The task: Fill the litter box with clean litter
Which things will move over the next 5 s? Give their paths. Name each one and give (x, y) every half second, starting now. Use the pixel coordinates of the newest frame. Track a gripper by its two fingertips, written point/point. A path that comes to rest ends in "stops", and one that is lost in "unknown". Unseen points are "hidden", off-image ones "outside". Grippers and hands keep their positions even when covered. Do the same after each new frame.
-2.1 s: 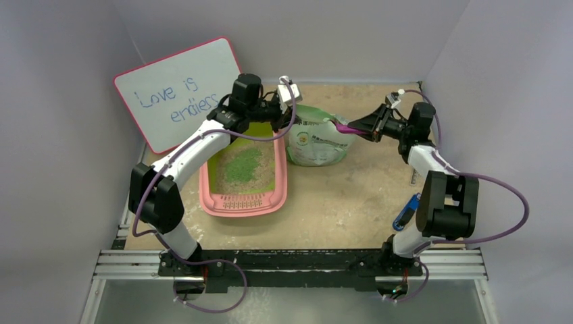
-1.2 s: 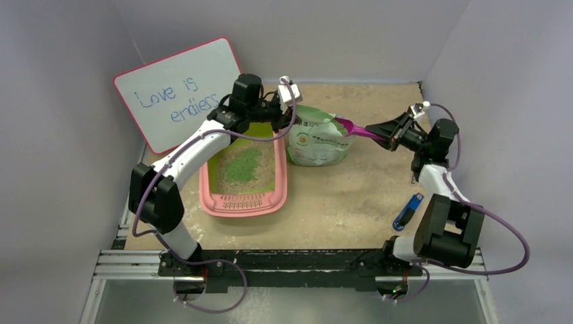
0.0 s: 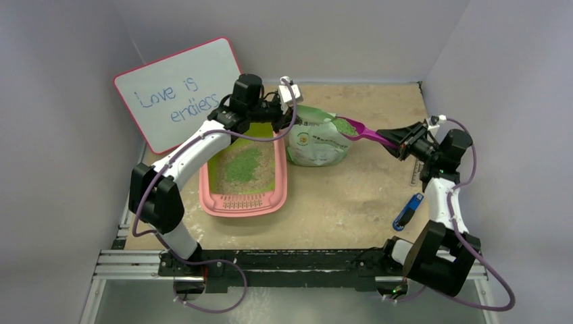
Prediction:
magenta plastic scoop: (359, 131) (360, 132) (363, 131) (365, 130) (363, 129) (361, 131) (354, 134) (345, 140) (314, 143) (292, 149) (284, 155)
robot's right gripper: (377, 131)/(376, 136) (380, 133)/(379, 138) (385, 132)/(383, 136) (387, 132)/(385, 136) (388, 132)/(386, 136) (386, 136)/(384, 140) (380, 138)/(378, 142) (371, 141)/(369, 144) (338, 141)/(338, 145) (309, 144)/(311, 148) (287, 147)/(291, 149)

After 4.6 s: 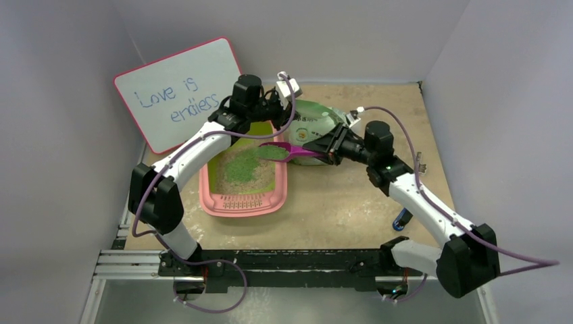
magenta plastic scoop: (286, 152) (284, 156) (280, 159) (276, 160) (276, 160) (298, 153) (345, 134) (365, 122) (358, 122) (345, 125) (338, 128)
robot's right gripper: (303, 146)/(305, 150) (287, 146)/(292, 148) (292, 152)/(296, 153) (285, 155)/(290, 155) (282, 156)/(288, 155) (315, 147)/(319, 149) (370, 134)/(372, 136) (389, 115)/(393, 117) (380, 116)/(383, 118) (354, 120)/(359, 121) (335, 123)/(341, 123)

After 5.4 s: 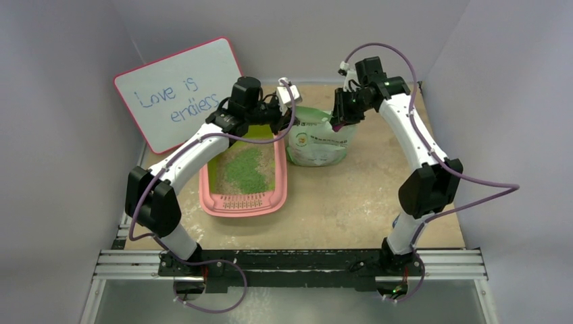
magenta plastic scoop: (335, 130) (329, 131) (338, 129) (348, 128) (350, 129) (352, 130) (355, 130) (358, 131) (361, 131) (363, 130) (366, 130)
robot's right gripper: (329, 126)/(334, 126) (333, 127)/(336, 129) (346, 118)/(347, 121) (360, 124)/(360, 128) (364, 126)/(362, 129) (369, 127)/(367, 131) (377, 129)/(376, 133) (380, 129)/(379, 133) (383, 129)/(382, 133) (384, 129)/(383, 133) (389, 130)/(388, 134)

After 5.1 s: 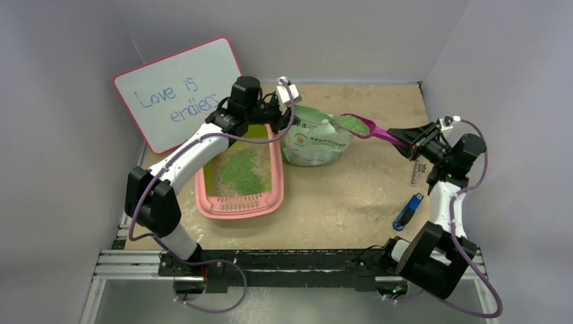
magenta plastic scoop: (366, 130) (365, 131) (363, 131) (360, 133) (354, 135) (348, 138) (333, 141) (311, 145) (292, 153) (281, 154) (275, 150)
robot's right gripper: (389, 130)/(388, 134) (390, 129)/(388, 133) (388, 132)/(386, 136) (386, 135)/(385, 139) (384, 137)/(382, 141) (376, 139)/(374, 143) (360, 140)/(359, 143) (338, 141)/(337, 145) (311, 148)/(311, 151) (294, 144)/(297, 147) (288, 144)/(292, 146)

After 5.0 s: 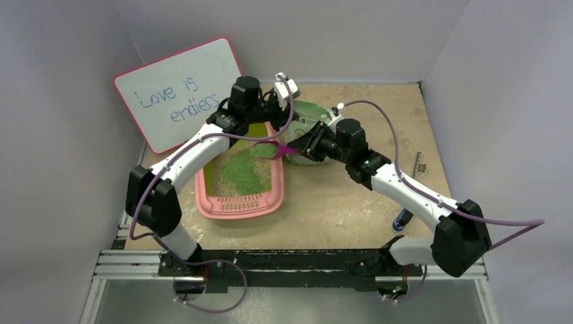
magenta plastic scoop: (275, 149) (272, 157) (268, 155) (271, 157) (276, 158) (294, 154) (327, 144) (357, 126) (367, 126) (361, 127) (347, 130)
robot's right gripper: (289, 144)/(292, 147) (282, 151)/(287, 153) (276, 149)/(281, 150) (277, 151)/(282, 151) (288, 150)/(292, 151) (313, 146)/(315, 148) (351, 140)/(353, 142) (380, 122)/(383, 125) (386, 123)/(391, 126) (373, 118)/(377, 121) (353, 121)/(358, 123)

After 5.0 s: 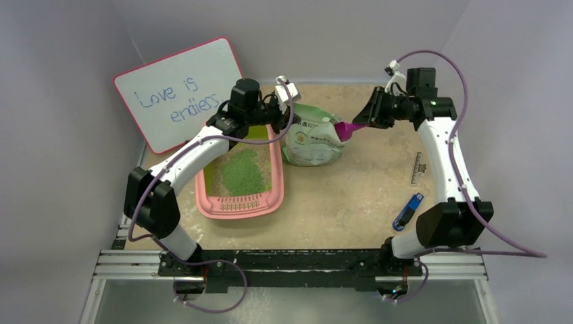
magenta plastic scoop: (347, 130) (336, 129) (332, 132) (330, 131) (335, 130) (342, 132) (348, 132) (354, 132) stops
robot's right gripper: (354, 121)/(358, 123) (332, 126)/(338, 125) (330, 129)/(335, 129) (332, 130)/(335, 131) (345, 125)/(346, 128) (359, 128)/(358, 131) (367, 130)/(365, 133) (373, 130)/(372, 134) (373, 132)/(372, 136) (375, 131)/(373, 136) (377, 134)/(376, 138)

